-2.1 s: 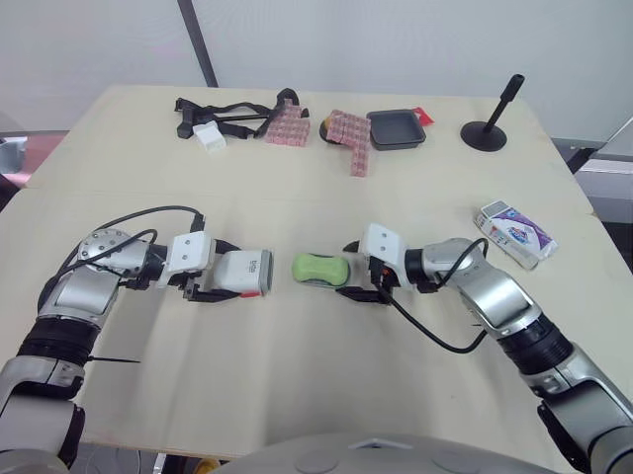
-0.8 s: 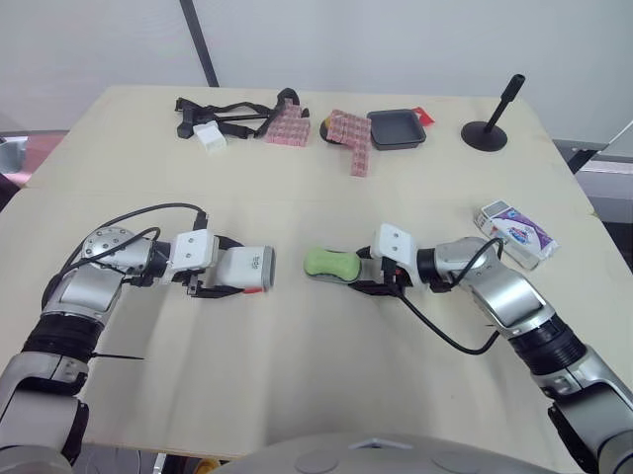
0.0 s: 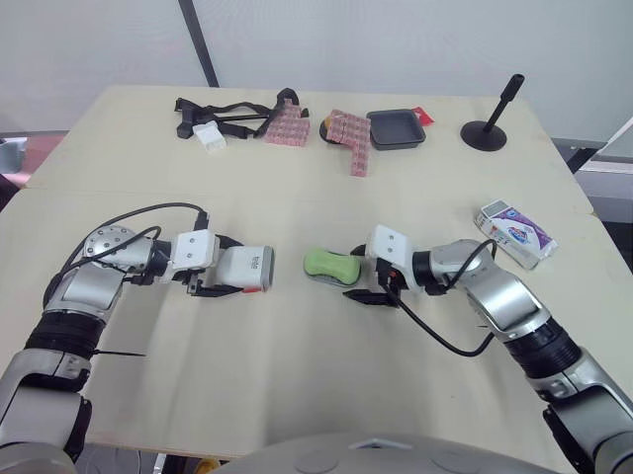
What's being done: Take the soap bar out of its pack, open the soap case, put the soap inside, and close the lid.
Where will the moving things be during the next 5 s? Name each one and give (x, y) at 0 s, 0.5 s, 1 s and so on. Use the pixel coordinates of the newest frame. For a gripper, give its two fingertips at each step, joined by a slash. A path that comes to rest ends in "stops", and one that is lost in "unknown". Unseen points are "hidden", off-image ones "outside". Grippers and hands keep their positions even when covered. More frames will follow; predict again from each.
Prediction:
green soap bar: (332, 267) (332, 267) (333, 266) (344, 272) (349, 275) (346, 273) (340, 269) (335, 264) (332, 259) (331, 253) (326, 245)
grey soap case body with red tab: (245, 269) (245, 269) (245, 269) (272, 270) (293, 270) (304, 268) (313, 265) (321, 262) (327, 258) (325, 252) (319, 245)
left gripper: (246, 248)/(245, 289) (246, 248)/(245, 289) (246, 248)/(245, 289) (272, 249)/(270, 291) (293, 249)/(290, 291) (305, 247)/(302, 288) (313, 244)/(310, 285) (321, 242)/(318, 281) (326, 238)/(324, 278) (324, 233)/(323, 273) (318, 225)/(318, 267)
right gripper: (349, 253)/(342, 293) (342, 253)/(335, 292) (343, 253)/(336, 284) (354, 257)/(349, 291) (358, 259)/(355, 295) (358, 259)/(356, 291) (364, 260)/(362, 283) (370, 260)/(368, 275) (366, 257)/(365, 265) (368, 253)/(367, 271) (376, 248)/(369, 267)

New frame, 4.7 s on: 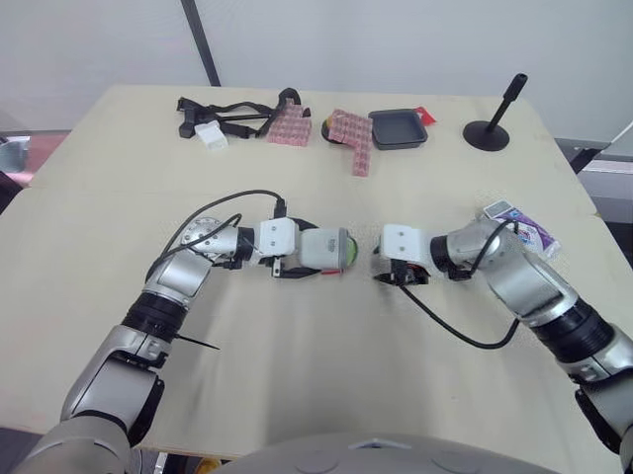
green soap bar: (329, 250) (324, 242) (328, 246) (332, 249) (335, 253) (335, 253) (334, 252) (332, 251) (350, 230) (383, 209) (378, 241)
grey soap case body with red tab: (323, 249) (316, 242) (320, 246) (324, 250) (327, 254) (326, 254) (325, 253) (322, 253) (340, 232) (373, 211) (372, 243)
left gripper: (322, 230)/(321, 271) (315, 222)/(316, 265) (319, 226)/(320, 269) (322, 230)/(324, 273) (325, 234)/(328, 277) (325, 234)/(327, 279) (324, 233)/(327, 278) (322, 231)/(325, 279) (307, 227)/(313, 275) (305, 220)/(314, 263) (339, 218)/(348, 264)
right gripper: (373, 252)/(373, 277) (379, 245)/(367, 260) (364, 251)/(353, 262) (349, 257)/(340, 264) (334, 263)/(326, 266) (334, 263)/(325, 267) (335, 262)/(327, 265) (335, 262)/(327, 264) (351, 239)/(343, 245) (381, 211)/(375, 227) (380, 234)/(376, 259)

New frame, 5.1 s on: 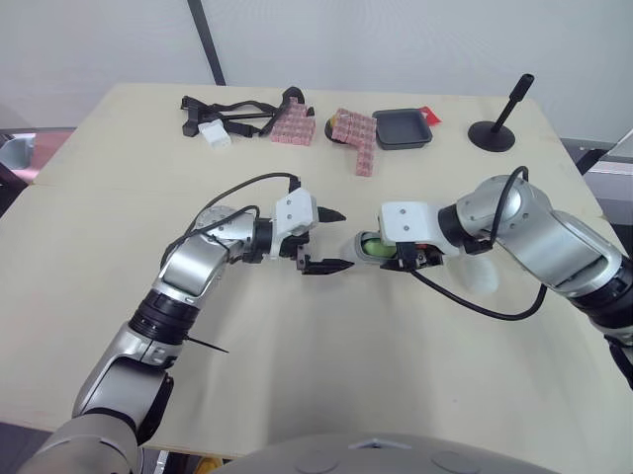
green soap bar: (377, 248) (369, 246) (368, 246) (367, 244) (347, 242) (336, 254) (339, 257) (338, 257) (342, 254) (358, 255) (371, 259)
grey soap case body with red tab: (372, 249) (363, 247) (363, 247) (362, 245) (345, 244) (335, 259) (338, 262) (336, 262) (341, 259) (357, 259) (369, 262)
translucent white soap case lid: (480, 276) (480, 276) (480, 276) (480, 276) (481, 276) (485, 277) (485, 277) (482, 274) (449, 247) (407, 233) (385, 241)
left gripper: (346, 218)/(355, 264) (359, 222)/(365, 269) (361, 232)/(367, 262) (358, 231)/(365, 260) (339, 229)/(349, 259) (326, 244)/(340, 270) (329, 246)/(342, 274) (328, 246)/(340, 274) (333, 242)/(345, 271) (349, 242)/(360, 272) (362, 244)/(372, 275)
right gripper: (380, 239)/(377, 266) (371, 237)/(369, 264) (370, 237)/(368, 265) (369, 230)/(368, 272) (415, 223)/(409, 263) (468, 241)/(451, 264) (485, 255)/(469, 277) (481, 256)/(467, 279) (447, 233)/(434, 257) (404, 218)/(397, 247) (380, 224)/(379, 256)

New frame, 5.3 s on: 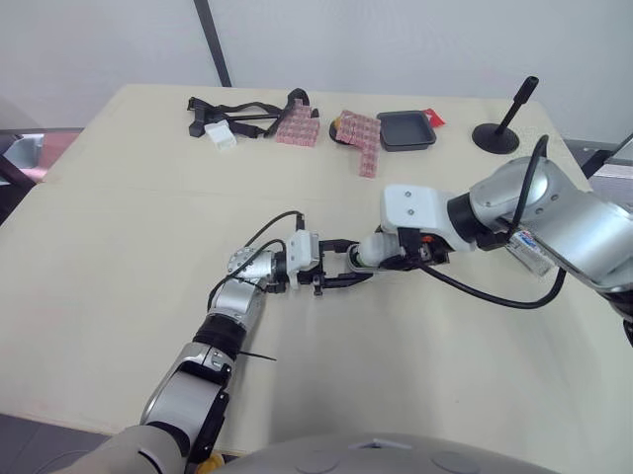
translucent white soap case lid: (381, 249) (375, 245) (372, 248) (370, 248) (369, 247) (368, 249) (367, 248) stops
right gripper: (377, 232)/(377, 265) (371, 228)/(370, 261) (368, 230)/(368, 263) (366, 230)/(366, 262) (365, 229)/(365, 262) (365, 224)/(370, 263) (377, 210)/(380, 256) (384, 207)/(384, 250) (381, 221)/(381, 245) (378, 235)/(377, 240) (375, 234)/(374, 239)

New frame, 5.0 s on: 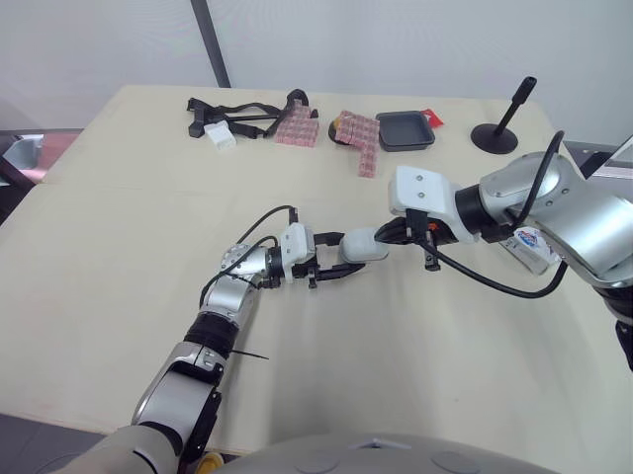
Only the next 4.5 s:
grey soap case body with red tab: (362, 254) (361, 254) (361, 254) (360, 254) (355, 254) (342, 258) (338, 263) (345, 270) (346, 275) (346, 278)
translucent white soap case lid: (364, 244) (363, 245) (363, 245) (362, 246) (357, 243) (342, 231) (338, 227) (345, 234) (348, 243) (350, 249)
left gripper: (354, 236)/(366, 265) (354, 236)/(365, 265) (353, 236)/(364, 265) (353, 236)/(364, 265) (349, 237)/(359, 263) (340, 239)/(346, 255) (339, 245)/(343, 251) (334, 249)/(342, 254) (303, 243)/(321, 258) (284, 240)/(308, 260)
right gripper: (375, 234)/(374, 239) (367, 234)/(366, 239) (363, 234)/(362, 239) (361, 231)/(360, 238) (367, 223)/(364, 243) (394, 228)/(386, 263) (415, 231)/(400, 273) (419, 232)/(401, 271) (414, 234)/(396, 274) (411, 235)/(394, 276)

